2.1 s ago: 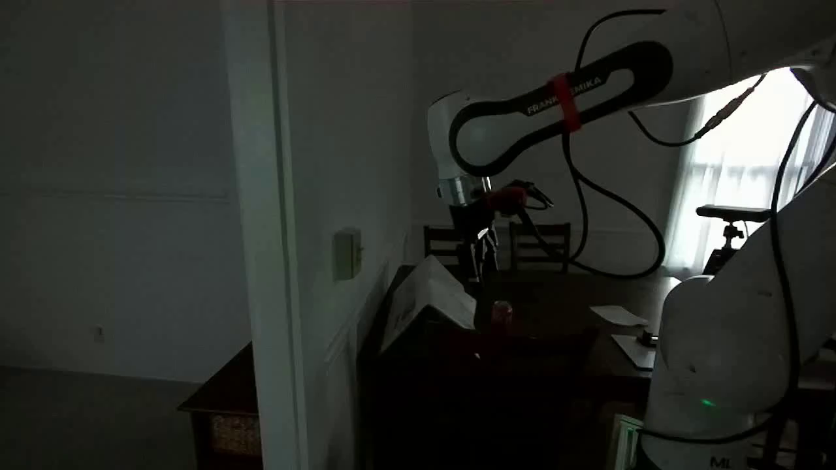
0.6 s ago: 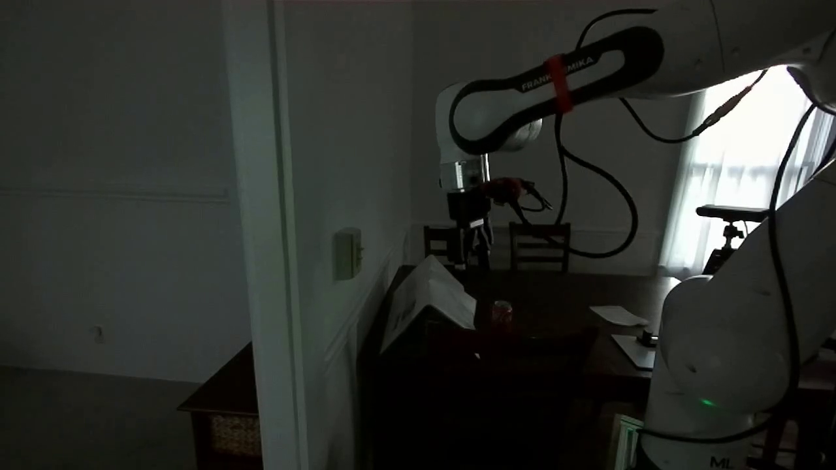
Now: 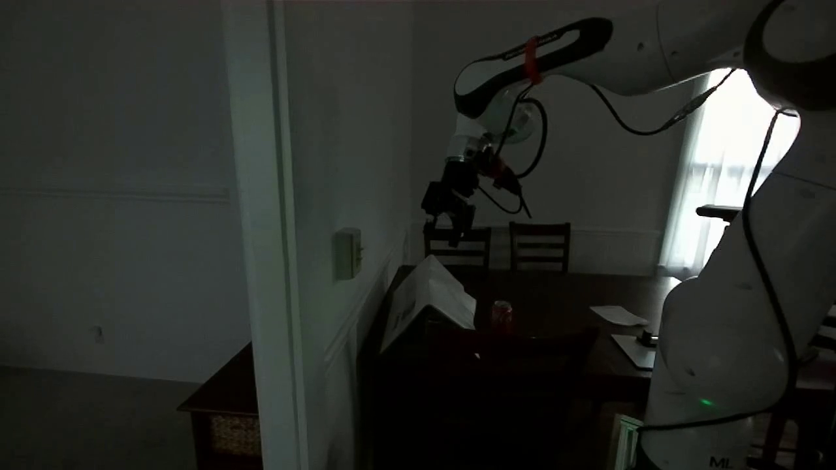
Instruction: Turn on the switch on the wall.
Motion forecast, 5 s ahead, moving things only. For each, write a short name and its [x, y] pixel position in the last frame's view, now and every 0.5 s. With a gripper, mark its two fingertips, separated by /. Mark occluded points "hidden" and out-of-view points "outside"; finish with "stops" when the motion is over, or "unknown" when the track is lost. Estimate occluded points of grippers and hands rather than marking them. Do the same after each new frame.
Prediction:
gripper: [454, 247]/[430, 236] [422, 241]/[401, 218] [418, 241]/[398, 218] [394, 240]/[378, 212] [376, 243]/[370, 230] [368, 244]/[368, 244] [363, 244]/[363, 242] [363, 247]/[363, 246] [363, 248]/[363, 247] [364, 254]/[364, 253] [368, 275]/[367, 274]

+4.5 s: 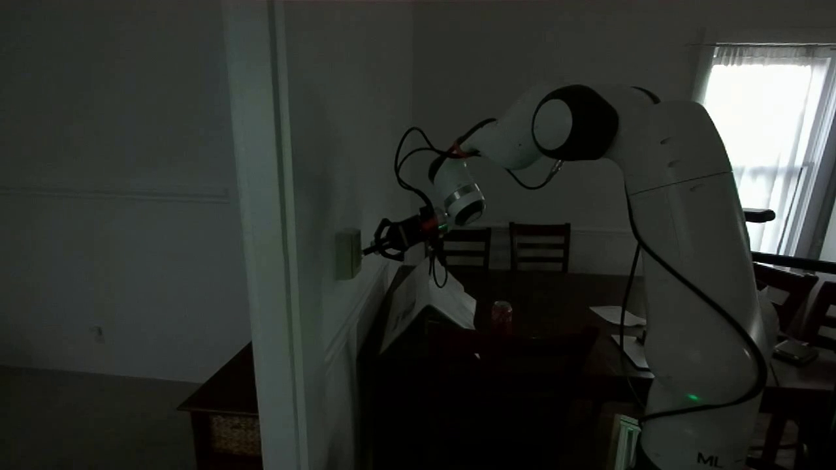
gripper: [364, 255]/[364, 254] [368, 276]/[367, 275] [365, 264]/[364, 262] [364, 251]/[364, 250] [364, 253]/[364, 252] [363, 251]/[362, 250] [362, 250]/[362, 249] [363, 255]/[362, 254] [363, 256]/[363, 255] [375, 239]/[374, 237] [418, 221]/[406, 211]

